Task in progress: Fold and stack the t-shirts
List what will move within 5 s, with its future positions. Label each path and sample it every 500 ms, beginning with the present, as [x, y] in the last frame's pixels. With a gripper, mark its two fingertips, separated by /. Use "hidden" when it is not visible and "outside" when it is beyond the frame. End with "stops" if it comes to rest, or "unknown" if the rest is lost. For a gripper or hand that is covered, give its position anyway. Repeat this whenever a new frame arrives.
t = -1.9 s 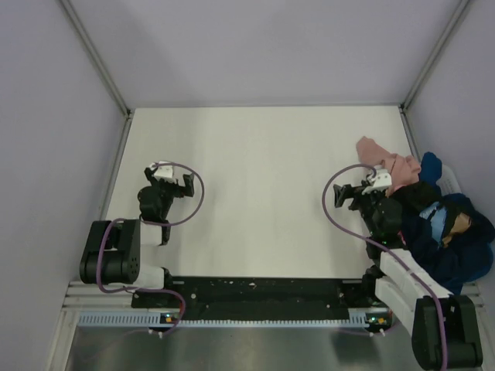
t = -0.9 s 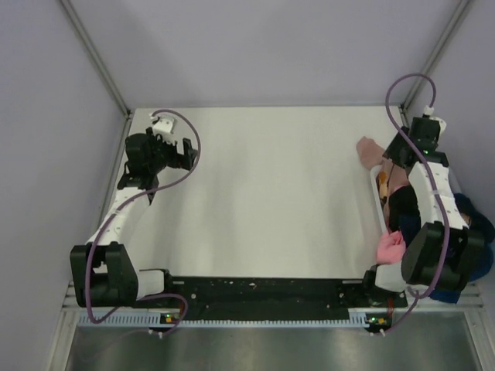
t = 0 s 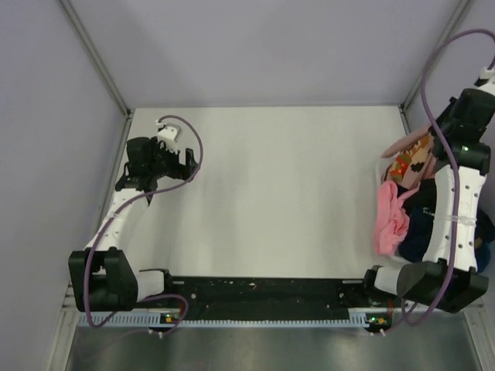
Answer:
dusty pink t-shirt with pixel print: [411, 158] [418, 84] [261, 176] [240, 198] [241, 199] [242, 199] [258, 193] [260, 190] [251, 181] [237, 161] [244, 166]
robot's left gripper: [178, 158]/[199, 166] [174, 152]/[197, 160] [153, 134]/[181, 141] [160, 156]/[185, 167] [146, 169]/[172, 173] [150, 183]/[174, 187] [198, 204]/[212, 223] [232, 210]/[233, 212] [205, 153]/[205, 153] [168, 134]/[168, 134] [238, 177]/[238, 177]
robot's right gripper: [446, 123]/[447, 123] [478, 12]/[480, 12] [265, 99]/[265, 98] [278, 139]/[290, 136] [245, 187]/[258, 172] [240, 186]/[243, 182] [262, 171]/[262, 170] [264, 169]/[264, 169] [261, 177]/[261, 177] [248, 147]/[248, 147] [235, 105]/[236, 105]

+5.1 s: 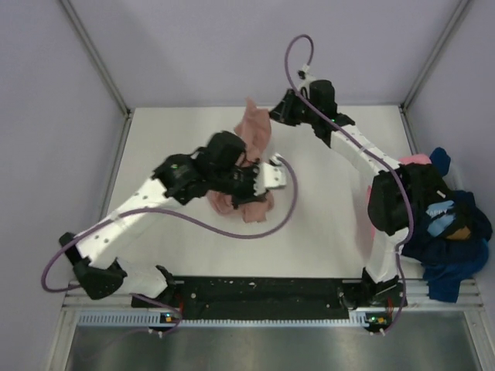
dusty pink t-shirt with pixel print: [246, 169] [269, 208] [269, 209] [269, 209] [265, 181] [259, 158] [241, 197] [233, 102] [249, 155] [250, 160] [249, 166]
robot's left gripper: [265, 200]/[265, 200] [290, 206]/[286, 235] [222, 166]/[235, 180] [226, 177]/[230, 180] [196, 149]/[196, 149] [111, 126]/[111, 126] [131, 118]/[131, 118] [106, 82]/[106, 82] [160, 197]/[160, 197] [157, 204]/[157, 204] [151, 199]/[151, 199]
robot's right gripper: [267, 115]/[270, 116] [316, 160]/[333, 164] [300, 224]/[318, 223] [310, 237]/[316, 237] [314, 179]/[314, 179] [354, 130]/[355, 130] [307, 113]/[308, 113] [319, 61]/[319, 61] [313, 189]/[324, 191] [317, 205]/[330, 206] [322, 196]/[323, 196]

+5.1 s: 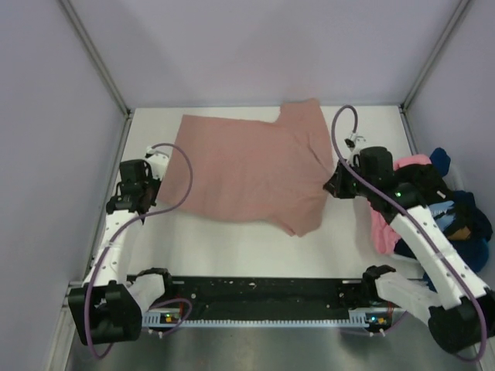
dusty pink t-shirt with pixel print: [248, 168] [247, 174] [245, 171] [245, 171] [245, 171] [248, 169] [258, 162] [252, 180] [241, 169] [213, 140] [187, 142]
robot's left gripper: [148, 193]/[148, 193] [151, 197]/[151, 197] [142, 213]/[163, 226] [162, 209]/[170, 231] [167, 217]/[171, 238] [169, 221]/[169, 221] [142, 172]/[142, 172] [118, 169]/[118, 169] [126, 105]/[126, 105] [105, 65]/[105, 65] [159, 169]/[159, 169]
robot's right gripper: [325, 187]/[326, 187] [311, 194]/[311, 194] [298, 167]/[312, 166] [310, 201]/[326, 200] [308, 210]/[309, 210] [315, 184]/[316, 184] [347, 159]/[348, 159] [415, 163]/[415, 162] [352, 58]/[352, 58] [408, 29]/[409, 29] [332, 155]/[333, 155]

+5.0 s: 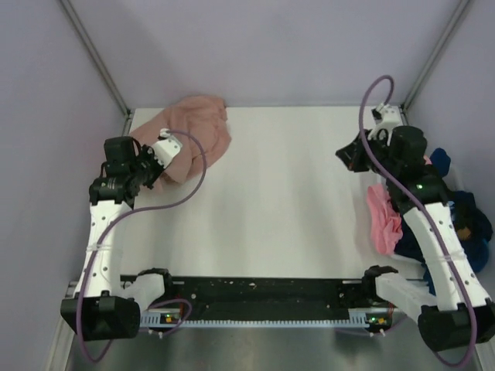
dusty pink t-shirt with pixel print: [186, 141] [202, 175] [219, 215] [215, 217] [224, 207] [266, 179] [276, 196] [271, 200] [271, 200] [271, 200] [267, 199]
robot's left gripper: [158, 167]/[158, 167] [194, 148]/[194, 148] [179, 185]/[179, 185] [157, 193]/[157, 193] [155, 187]/[155, 187] [154, 141]/[154, 141] [181, 217]/[181, 217] [183, 222]/[191, 239] [171, 224]/[180, 237] [177, 228]/[181, 233] [177, 217]/[177, 217]
robot's right gripper: [337, 151]/[338, 151] [294, 170]/[309, 167] [266, 208]/[285, 201] [242, 194]/[256, 190] [267, 190]/[268, 190] [325, 139]/[325, 139] [299, 162]/[300, 162] [292, 161]/[313, 155] [308, 215]/[321, 213] [310, 222]/[314, 221] [316, 209]/[317, 208]

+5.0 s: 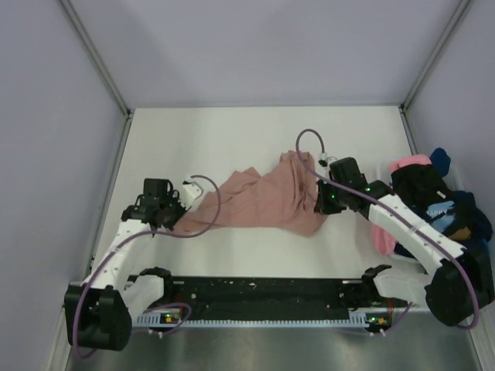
dusty pink t-shirt with pixel print: [267, 199] [271, 186] [261, 177] [255, 139] [264, 85] [255, 158] [246, 181] stops
robot's left gripper: [177, 217]/[177, 217] [158, 180]/[158, 180] [148, 166]/[148, 166] [143, 75]/[143, 75] [134, 73]/[134, 73] [167, 212]/[167, 212] [161, 223]/[161, 223] [199, 196]/[204, 205] [276, 251]/[272, 263] [289, 247]/[288, 251] [281, 265]/[281, 265]
robot's right gripper: [316, 209]/[317, 209] [347, 165]/[347, 165] [362, 150]/[363, 150] [345, 47]/[345, 47] [387, 59]/[387, 59] [319, 220]/[319, 220] [314, 239]/[315, 239] [315, 222]/[329, 225] [321, 237]/[333, 244] [317, 243]/[319, 245] [323, 238]/[324, 238]

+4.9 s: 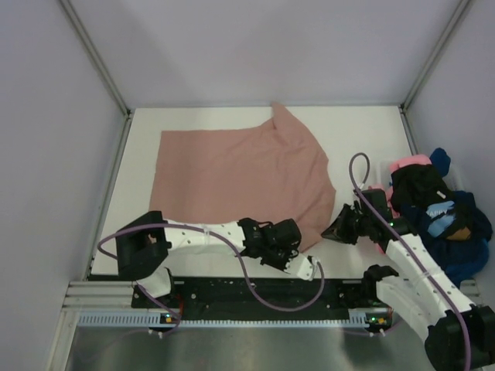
dusty pink t-shirt with pixel print: [245, 182] [245, 189] [247, 195] [248, 195] [253, 191] stops
robot's left gripper: [281, 261]/[281, 261] [269, 278]/[269, 278] [261, 279]/[253, 288] [234, 218]/[234, 232] [181, 220]/[186, 232] [172, 235]/[176, 248] [166, 247]/[167, 250] [167, 247]/[167, 247] [166, 246]/[166, 246] [166, 243]/[166, 243] [171, 238]/[174, 245]
robot's right gripper: [323, 235]/[323, 235] [320, 268]/[321, 268] [326, 210]/[342, 216] [320, 168]/[334, 169] [329, 157]/[330, 157] [333, 149]/[352, 151] [317, 227]/[321, 206] [340, 283]/[329, 266] [333, 274]/[322, 258] [325, 265]/[325, 264] [315, 233]/[314, 233]

